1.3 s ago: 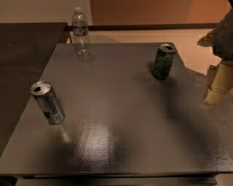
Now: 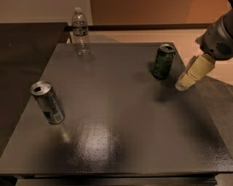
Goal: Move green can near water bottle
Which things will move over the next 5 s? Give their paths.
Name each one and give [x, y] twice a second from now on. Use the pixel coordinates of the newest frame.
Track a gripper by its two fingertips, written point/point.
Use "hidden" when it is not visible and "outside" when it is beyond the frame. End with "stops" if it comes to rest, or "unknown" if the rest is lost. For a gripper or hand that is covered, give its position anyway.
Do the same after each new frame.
green soda can: [163, 62] [163, 62] [163, 62] [163, 62] [163, 62] [163, 59] [160, 54] [148, 44] [133, 36] [119, 33] [109, 37]
robot gripper with tan fingers: [178, 88]/[196, 41] [172, 77]/[182, 49] [165, 70]/[173, 49] [160, 66]/[166, 47] [157, 66]/[163, 47] [158, 62]/[161, 52] [156, 57]/[159, 48] [144, 46]/[147, 38] [128, 39]/[133, 30] [114, 35]/[119, 28] [104, 39]/[109, 31]

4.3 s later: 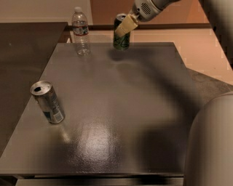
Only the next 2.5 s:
green soda can: [122, 32] [112, 36] [102, 40] [95, 44] [94, 47] [93, 48]
robot gripper with tan fingers: [117, 34]/[122, 27] [107, 38]/[112, 30] [97, 41]/[103, 34] [90, 45]/[96, 37] [88, 47]/[95, 39] [87, 49]/[94, 41]

